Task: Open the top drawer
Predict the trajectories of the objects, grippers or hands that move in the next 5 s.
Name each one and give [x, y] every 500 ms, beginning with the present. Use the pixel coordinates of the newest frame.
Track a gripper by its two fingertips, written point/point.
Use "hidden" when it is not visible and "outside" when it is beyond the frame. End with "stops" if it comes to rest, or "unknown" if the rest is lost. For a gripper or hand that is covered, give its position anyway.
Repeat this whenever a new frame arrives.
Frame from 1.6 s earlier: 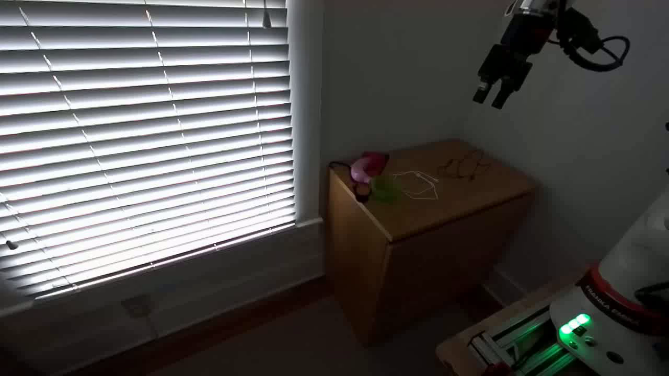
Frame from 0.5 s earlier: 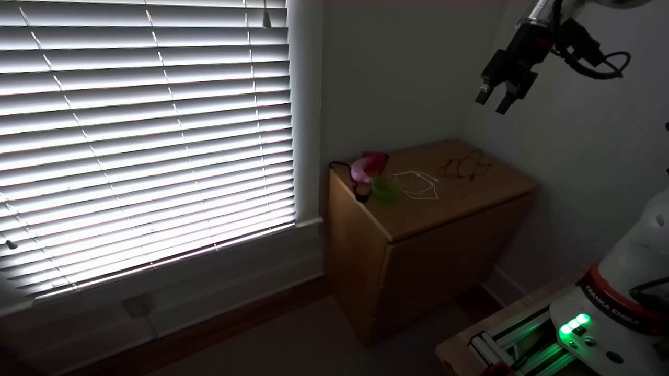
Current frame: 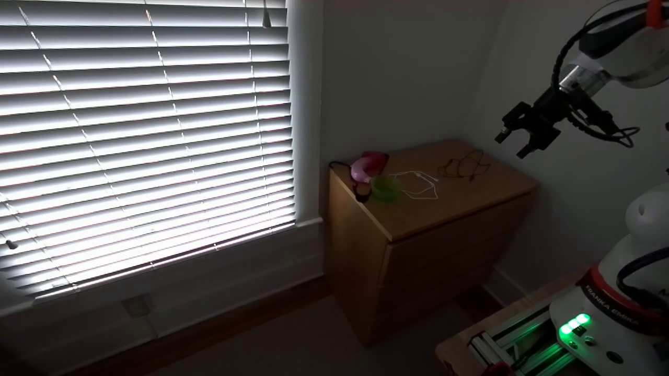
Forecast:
black robot gripper: [498, 141]/[521, 157] [512, 162]/[532, 179] [523, 180]/[542, 199] [520, 183]/[536, 203] [514, 198]/[526, 220] [507, 205]/[520, 225] [503, 205]/[515, 225] [496, 209]/[509, 230] [490, 213]/[502, 234] [490, 211]/[499, 232] [490, 208]/[496, 230]

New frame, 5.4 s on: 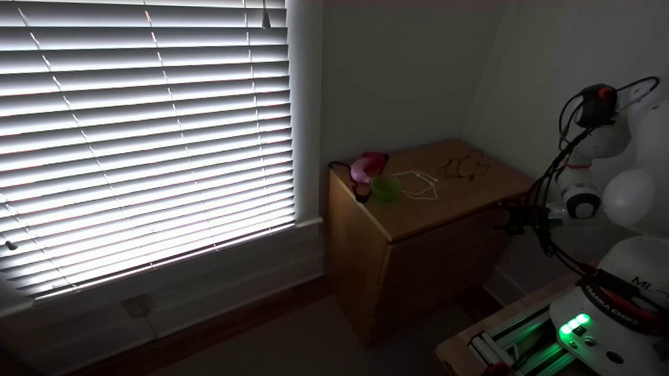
wooden top drawer: [456, 233] [456, 233] [456, 233] [456, 233] [456, 234] [457, 236] [459, 238] [462, 244] [465, 249] stops
black robot gripper: [490, 206]/[494, 228] [489, 207]/[492, 229] [488, 207]/[491, 228] [490, 207]/[493, 228] [492, 207]/[498, 228] [496, 207]/[503, 229] [501, 209]/[510, 232] [513, 214]/[524, 238] [524, 219]/[537, 243] [528, 219]/[542, 240] [529, 218]/[542, 233]

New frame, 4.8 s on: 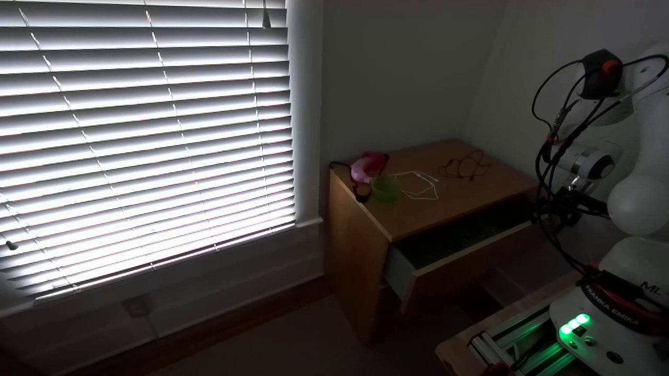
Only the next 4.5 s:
wooden top drawer: [466, 250] [466, 250] [466, 250] [466, 250] [466, 250] [469, 252] [473, 257] [476, 261] [478, 263] [480, 265]
black robot gripper: [530, 219]/[544, 237] [527, 217]/[539, 226] [516, 210]/[526, 217] [514, 209]/[523, 217] [512, 208]/[521, 216] [516, 212]/[525, 220] [525, 219]/[533, 225] [525, 212]/[533, 217] [519, 196]/[528, 200] [514, 181]/[522, 183]

